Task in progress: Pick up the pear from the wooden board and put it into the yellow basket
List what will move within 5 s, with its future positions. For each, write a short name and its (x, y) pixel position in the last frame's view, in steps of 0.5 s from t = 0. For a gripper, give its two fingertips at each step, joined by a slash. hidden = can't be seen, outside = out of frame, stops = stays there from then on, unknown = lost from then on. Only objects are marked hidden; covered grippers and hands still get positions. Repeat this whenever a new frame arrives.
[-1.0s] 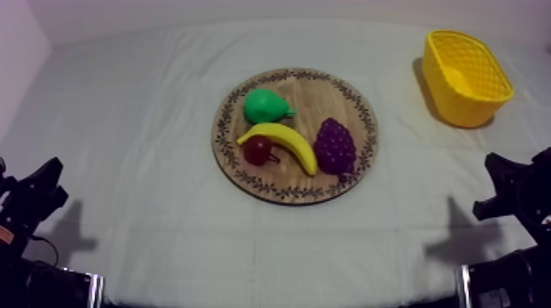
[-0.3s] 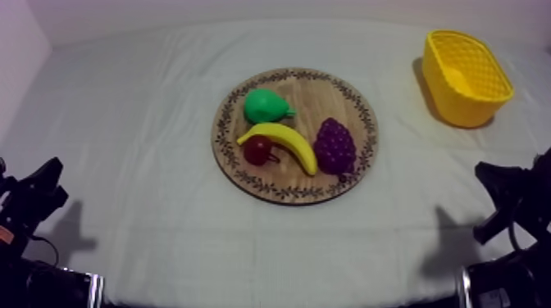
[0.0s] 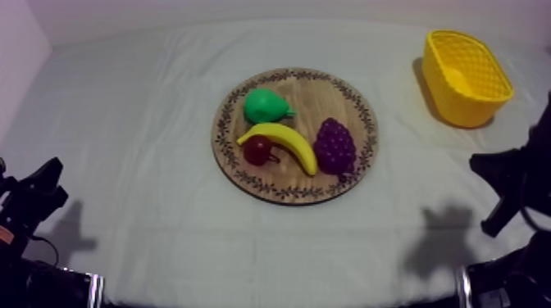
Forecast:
green toy pear: (266, 107) (266, 107) (266, 107) (266, 107) (266, 107) (266, 107) (268, 104) (277, 80) (324, 38) (416, 6) (483, 17)
robot's right gripper: (478, 158)/(479, 158) (443, 82)/(443, 82) (346, 24)/(347, 22) (274, 45)/(281, 29) (260, 89)/(279, 42) (249, 109)/(270, 66) (249, 113)/(264, 82) (253, 97)/(268, 68) (283, 18)/outside outside (473, 7)/(500, 7)

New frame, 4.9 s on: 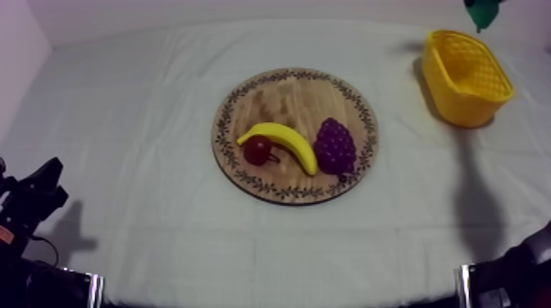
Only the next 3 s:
green toy pear: (483, 9) (482, 52) (449, 62) (445, 76) (448, 85) (450, 92) (450, 92)
robot's right gripper: outside (468, 47)/(494, 46) (459, 55)/(495, 53) (480, 1)/(510, 4) outside (536, 63)/(537, 63) (515, 141)/(515, 141)

